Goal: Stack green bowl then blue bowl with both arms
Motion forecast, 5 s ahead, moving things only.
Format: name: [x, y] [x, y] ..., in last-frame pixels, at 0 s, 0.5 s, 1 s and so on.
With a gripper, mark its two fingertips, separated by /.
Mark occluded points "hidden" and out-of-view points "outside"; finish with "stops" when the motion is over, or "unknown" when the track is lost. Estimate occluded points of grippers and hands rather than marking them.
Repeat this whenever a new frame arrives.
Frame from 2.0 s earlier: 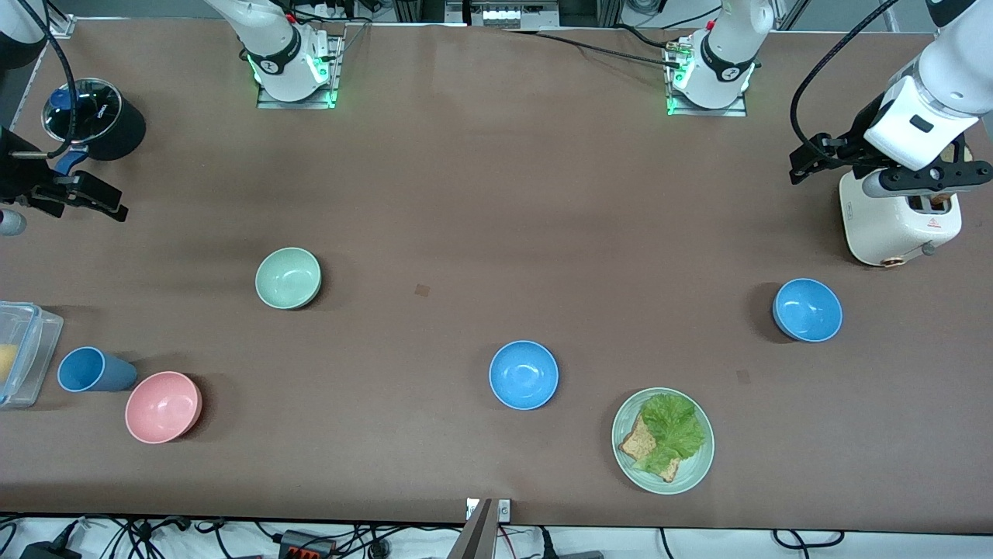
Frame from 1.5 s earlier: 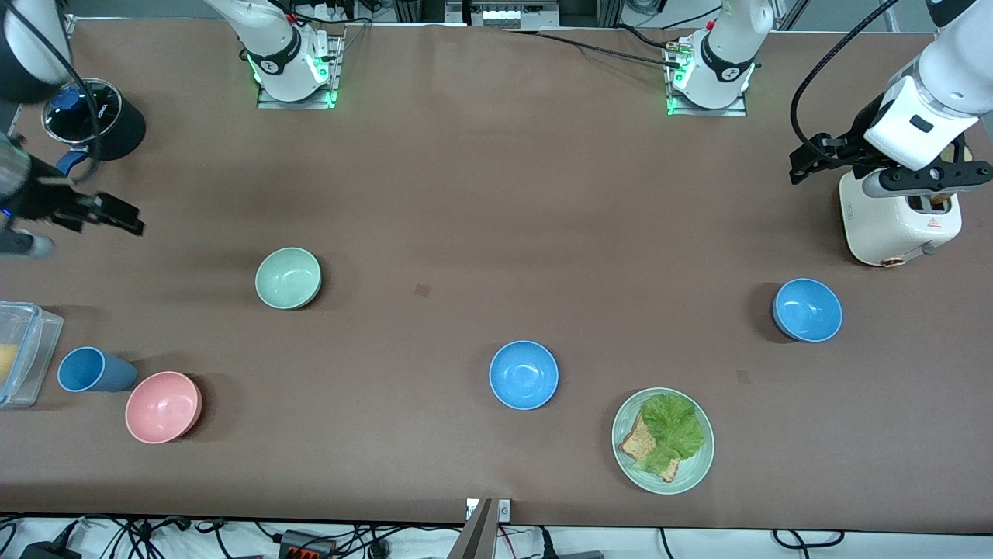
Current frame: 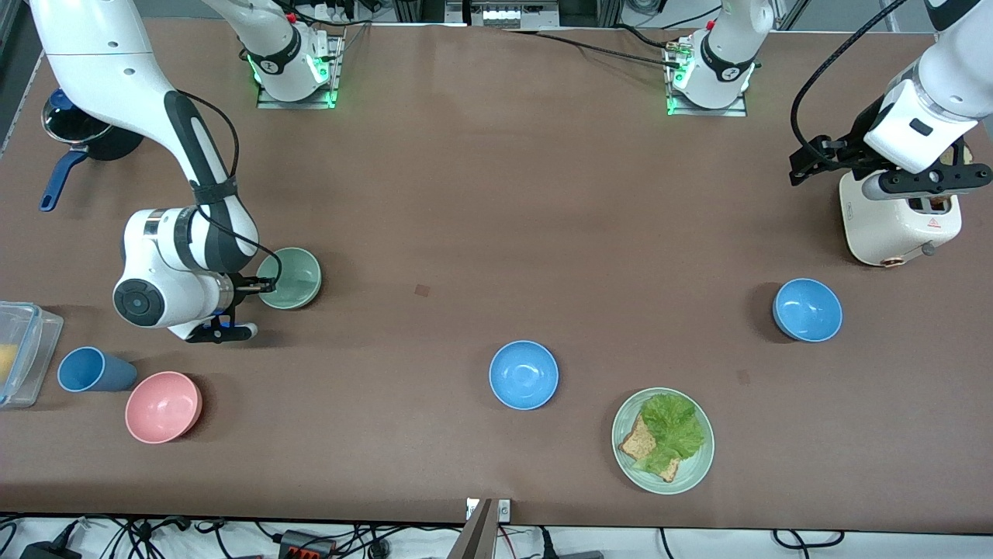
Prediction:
green bowl: [289, 278] [310, 279] [395, 267] [476, 249] [492, 247] [508, 245] stops
blue bowl: [807, 311] [807, 311] [807, 311] [807, 311] [807, 311] [807, 311] [807, 311] [807, 311] [804, 308] [796, 301] [773, 271]
robot's left gripper: [794, 180]/[851, 176] [794, 181]/[851, 176] [795, 181]/[852, 177] [806, 200]/[860, 192] [813, 229]/[862, 220] [819, 267]/[865, 264] [831, 294]/[873, 298] [825, 304]/[864, 310] [821, 309]/[839, 311] [825, 309]/[827, 309] [807, 286]/[809, 286]
robot's right gripper: [244, 283]/[269, 282] [263, 282]/[265, 282] [359, 272]/[361, 272] [462, 245]/[464, 245] [479, 242]/[482, 242] [464, 250]/[495, 253] [353, 281]/[401, 291] [237, 301]/[287, 312] [151, 288]/[204, 298] [50, 260]/[109, 266] [35, 247]/[96, 250]

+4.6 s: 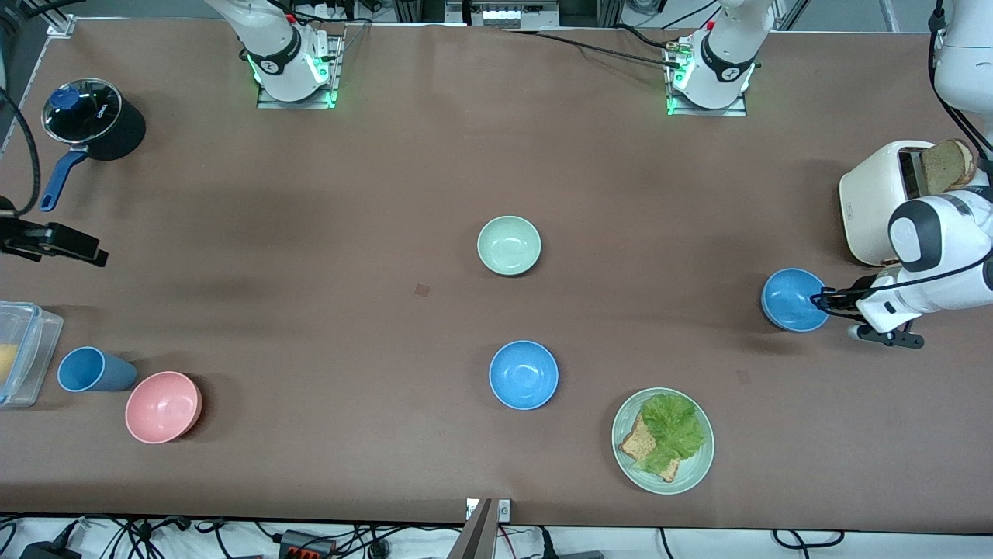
blue bowl: [794, 300] [767, 263] [686, 226] [560, 217] [515, 220] [513, 221] [511, 223] [512, 234] [510, 236] stops
robot's left gripper: [820, 305]/[822, 306] [801, 277]/[803, 277] [722, 232]/[724, 233] [569, 226]/[572, 227] [538, 245]/[540, 246] [542, 240]/[544, 241] [535, 238]/[537, 239] [539, 251]/[541, 252] [537, 253]/[539, 254] [533, 252]/[537, 254] [535, 257]/[545, 262]
robot's right gripper: [44, 255]/[103, 260] [38, 244]/[98, 247] [58, 218]/[116, 220] stops

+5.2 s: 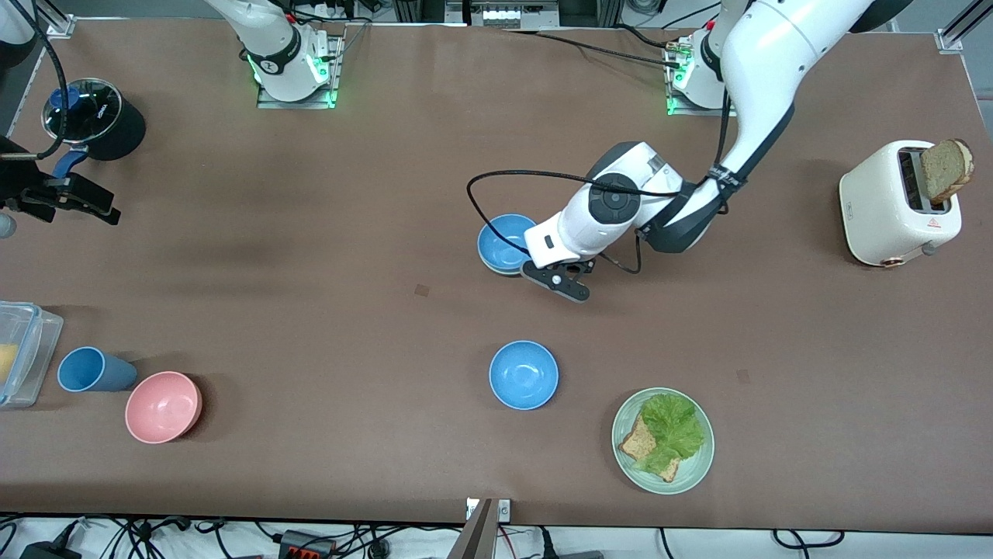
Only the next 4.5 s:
robot's left gripper: [543, 260]/[553, 265] [581, 255]/[596, 261] [641, 249]/[664, 256] [657, 242]/[704, 257] [715, 243]/[763, 259] [781, 227]/[834, 235] [802, 210]/[860, 208] [801, 205]/[858, 195] [789, 202]/[847, 197] [789, 200]/[848, 198]

